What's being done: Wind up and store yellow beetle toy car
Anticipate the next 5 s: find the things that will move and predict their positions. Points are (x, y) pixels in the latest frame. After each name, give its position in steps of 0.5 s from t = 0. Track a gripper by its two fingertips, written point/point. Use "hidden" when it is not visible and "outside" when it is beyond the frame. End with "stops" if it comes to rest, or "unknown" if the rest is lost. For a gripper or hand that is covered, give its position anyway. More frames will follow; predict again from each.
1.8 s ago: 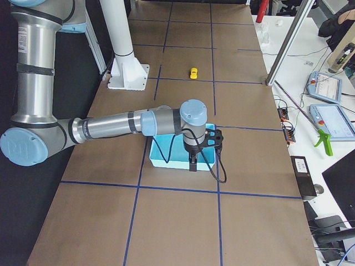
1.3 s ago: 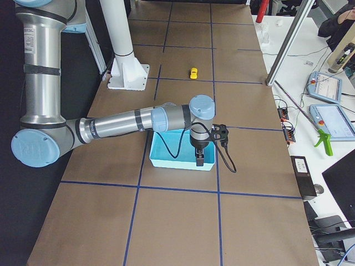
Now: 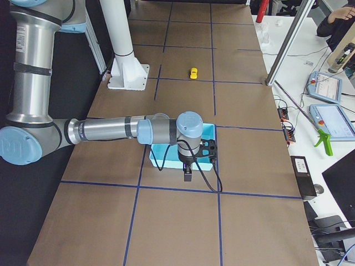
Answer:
robot's left gripper: outside/(201, 3) outside/(201, 3) outside/(202, 2) (208, 6)/(203, 9) (211, 17)/(203, 20) (207, 36)/(197, 38) (205, 49)/(193, 50) (201, 60)/(189, 60) (199, 69)/(188, 68) (199, 72)/(187, 71) (199, 73)/(188, 72)

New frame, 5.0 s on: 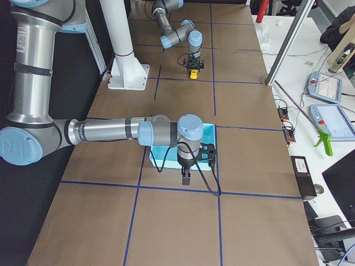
yellow beetle toy car: (194, 73) (194, 73) (194, 73) (192, 73) (191, 73) (190, 73) (188, 74) (187, 76) (186, 77) (185, 76) (185, 73)
robot's left gripper: (199, 73)/(188, 72) (198, 74)/(188, 73) (197, 75)/(188, 74) (197, 76)/(189, 75) (195, 76)/(190, 76) (193, 75)/(188, 75) (191, 78)/(185, 77) (191, 80)/(185, 79) (189, 81)/(183, 80) (188, 79)/(183, 78) (188, 76)/(182, 75)

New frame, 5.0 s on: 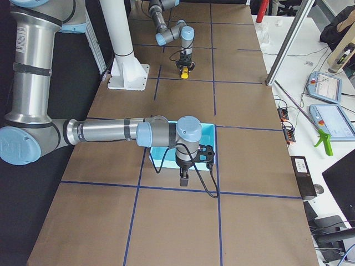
yellow beetle toy car: (185, 73) (184, 75) (183, 84) (181, 104) (180, 119) (179, 121) (179, 123) stops
robot's left gripper: (188, 76)/(182, 75) (188, 76)/(182, 75) (192, 72)/(180, 71) (193, 69)/(181, 68) (201, 56)/(189, 56) (209, 29)/(199, 32) (207, 8)/(200, 13) outside/(200, 0) outside stops
robot's right gripper: (184, 165)/(183, 183) (184, 165)/(184, 183) (184, 165)/(184, 183) (184, 164)/(184, 183) (186, 163)/(186, 182) (200, 150)/(202, 168) (208, 124)/(212, 140) (203, 101)/(209, 115) (192, 87)/(203, 96) (176, 88)/(190, 92) (173, 104)/(187, 104)

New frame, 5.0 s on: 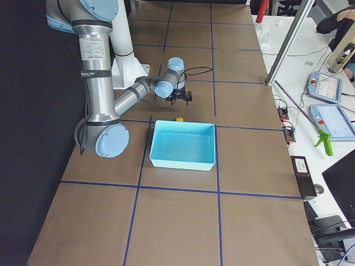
yellow beetle toy car: (179, 124) (179, 124) (179, 124) (179, 124) (179, 124) (179, 124) (179, 123) (179, 123) (184, 119) (189, 116) (191, 117)
robot's right gripper: (173, 105)/(187, 105) (169, 112)/(183, 112) (169, 114)/(183, 113) (171, 117)/(185, 116) (173, 119)/(188, 119) (173, 121)/(187, 121) (172, 123)/(185, 123) (175, 120)/(181, 120) (177, 110)/(183, 110) (189, 96)/(195, 96) (187, 116)/(194, 116)

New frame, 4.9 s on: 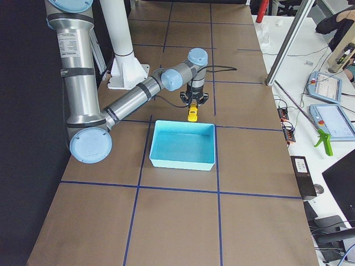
yellow beetle toy car: (192, 113) (189, 126) (185, 140) (183, 145) (182, 146) (181, 146) (181, 146) (181, 146) hidden hidden hidden
robot's right gripper: (189, 109)/(196, 109) (184, 127)/(191, 127) (181, 136)/(188, 136) (181, 142)/(187, 143) (179, 142)/(185, 143) (177, 141)/(185, 141) (175, 135)/(190, 136) (185, 130)/(201, 134) (191, 131)/(207, 142) (181, 153)/(191, 170) (180, 169)/(184, 189)

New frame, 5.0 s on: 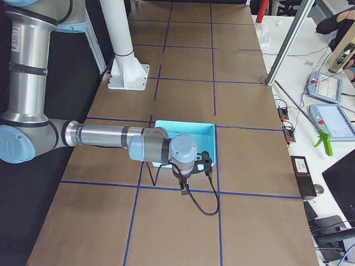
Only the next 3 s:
robot's right gripper: (181, 169)/(184, 189) (186, 169)/(186, 189) (189, 169)/(190, 188) (188, 169)/(189, 189) stops

